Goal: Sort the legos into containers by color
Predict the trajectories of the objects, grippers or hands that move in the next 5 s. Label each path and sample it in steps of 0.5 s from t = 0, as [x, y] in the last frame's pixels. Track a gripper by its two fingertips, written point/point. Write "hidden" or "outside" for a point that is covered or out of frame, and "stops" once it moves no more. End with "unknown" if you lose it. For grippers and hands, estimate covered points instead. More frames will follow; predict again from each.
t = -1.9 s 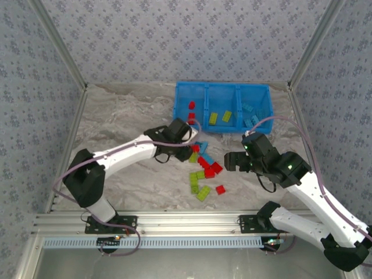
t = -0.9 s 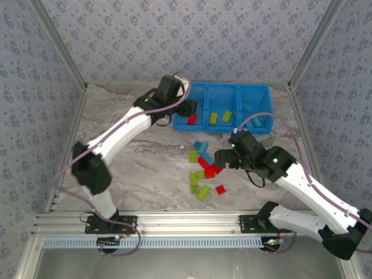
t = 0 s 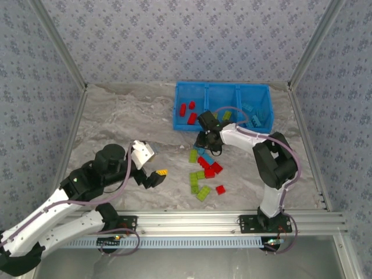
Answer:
narrow blue lego brick: [202, 149] [210, 152] hidden hidden [248, 109] stops
long green lego brick: [194, 156] [194, 156] [194, 156] [194, 156] [194, 156] [194, 156] [196, 154] [206, 141] [214, 131] [220, 110] [220, 108]
square red lego brick: [216, 168] [221, 174] stops
long blue lego brick: [208, 159] [213, 164] stops
robot's left gripper: [153, 150]/[167, 170] [154, 150]/[167, 171] [162, 145]/[175, 166] [166, 141]/[181, 158] [155, 143]/[175, 143] [176, 147]/[195, 147] [185, 152]/[197, 152] [189, 151]/[194, 151] [217, 114]/[221, 114] [216, 100]/[224, 101] [220, 94]/[231, 98]
robot's right gripper: [200, 144]/[209, 147] [209, 147]/[213, 149] [251, 122]/[255, 124] [252, 104]/[259, 107] [248, 106]/[260, 112] [220, 157]/[238, 156] [215, 170]/[237, 167] [223, 167]/[246, 167] [231, 162]/[253, 164] [235, 163]/[257, 166] [233, 165]/[257, 168]

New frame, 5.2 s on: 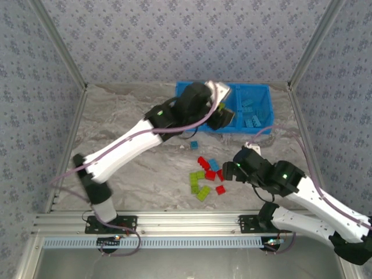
square red lego brick: [222, 175] hidden hidden [206, 142] hidden [185, 114] stops
robot's left gripper: [218, 105]/[229, 112] [179, 142]/[190, 157] [171, 155]/[182, 177] [174, 160]/[181, 184] [158, 141]/[177, 155] [144, 146]/[166, 152] [149, 152]/[169, 148] [180, 148]/[198, 143] [186, 148]/[198, 144] [193, 147]/[198, 146] [222, 135]/[228, 135]
robot's right gripper: [227, 169]/[251, 170] [220, 178]/[235, 178] [220, 179]/[228, 178] [212, 158]/[218, 157] [185, 114]/[191, 113] [182, 108]/[192, 106] [195, 115]/[213, 109] [222, 162]/[245, 156] [228, 167]/[251, 164] [227, 168]/[251, 164] [239, 158]/[264, 159]

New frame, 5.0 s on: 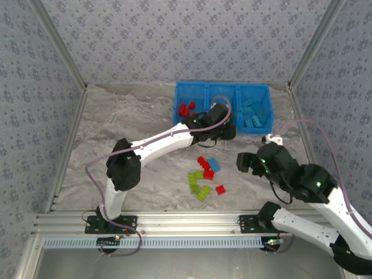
long red lego brick: [203, 163] [203, 163] [203, 163] [203, 163] [203, 163] [203, 163] hidden hidden hidden [181, 118] [181, 118]
robot's left gripper: [226, 132]/[232, 132] [249, 107]/[253, 108] [243, 107]/[253, 108] [239, 87]/[249, 91] [198, 121]/[210, 129] [157, 149]/[172, 162] [146, 157]/[163, 173] [149, 162]/[164, 179] [148, 162]/[163, 178] stops
robot's right gripper: [242, 157]/[266, 159] [250, 156]/[275, 160] [251, 157]/[275, 162] [247, 160]/[271, 165] [217, 163]/[239, 161] [199, 162]/[211, 157] [197, 161]/[202, 158] [194, 143]/[198, 141] [185, 111]/[189, 110] [176, 106]/[185, 102] [189, 129]/[201, 125]

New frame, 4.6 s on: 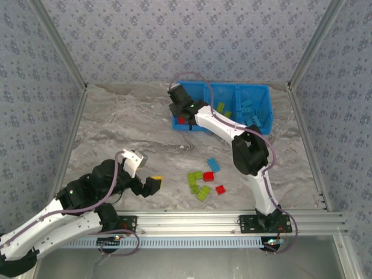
long green lego brick: [192, 180] [192, 180] hidden hidden hidden hidden hidden hidden [219, 115] stops
small green lego brick: [195, 189] [195, 189] hidden hidden hidden hidden hidden hidden [226, 123] stops
robot's left gripper: [146, 164]/[162, 177] [146, 162]/[162, 178] [146, 162]/[161, 179] [149, 167]/[163, 184] [158, 175]/[168, 194] [165, 164]/[176, 181] [160, 159]/[177, 165] [159, 158]/[177, 162] [158, 156]/[174, 172] [162, 157]/[176, 175] [166, 156]/[180, 173]
robot's right gripper: [177, 107]/[186, 102] [188, 138]/[200, 134] [184, 182]/[200, 179] [190, 188]/[200, 186] [192, 185]/[198, 183] [213, 140]/[219, 141] [219, 110]/[227, 111] [222, 115]/[234, 116] [210, 162]/[227, 158] [210, 165]/[218, 163] [214, 151]/[220, 150]

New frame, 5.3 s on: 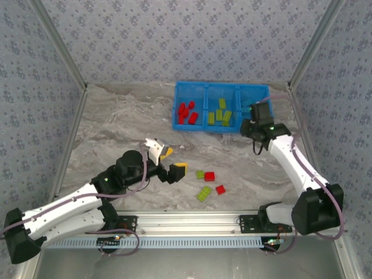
square red lego brick: [209, 177] [209, 177] [209, 177] [209, 177] hidden hidden hidden hidden hidden hidden [188, 102]
robot's left gripper: [173, 151]/[187, 164] [155, 153]/[171, 149] [156, 152]/[173, 147] [183, 165]/[202, 161] [200, 180]/[218, 172] [206, 178]/[215, 174] [209, 168]/[218, 166] [187, 117]/[196, 114] [187, 95]/[198, 91] [187, 96]/[203, 94] [163, 128]/[180, 142]
robot's right gripper: [245, 128]/[250, 129] [250, 99]/[260, 102] [244, 105]/[258, 110] [237, 158]/[257, 162] [249, 165]/[273, 173] [250, 166]/[274, 174] [244, 165]/[266, 172] [231, 157]/[247, 161] [234, 159]/[251, 164] [234, 167]/[251, 173] [220, 185]/[239, 183]

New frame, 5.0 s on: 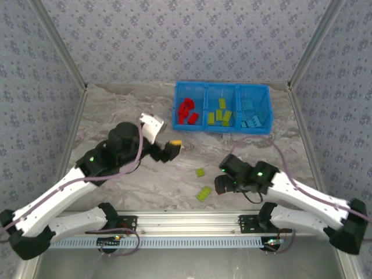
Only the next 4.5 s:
small red lego brick: [220, 189] hidden hidden hidden hidden [197, 114] [197, 118] [198, 121] [198, 122] hidden
robot's left gripper: [163, 127]/[180, 141] [159, 153]/[171, 174] [160, 156]/[170, 178] [165, 157]/[174, 179] [158, 155]/[172, 172] [165, 159]/[180, 173] [188, 163]/[203, 177] [194, 168]/[204, 177] [199, 168]/[204, 172] [219, 113]/[225, 117]
robot's right gripper: [220, 185]/[239, 183] [219, 192]/[228, 190] [219, 184]/[225, 183] [202, 126]/[208, 125] [192, 109]/[200, 106] [200, 110]/[211, 107] [229, 155]/[249, 154] [233, 165]/[255, 166] [232, 164]/[254, 166] [236, 160]/[259, 163]

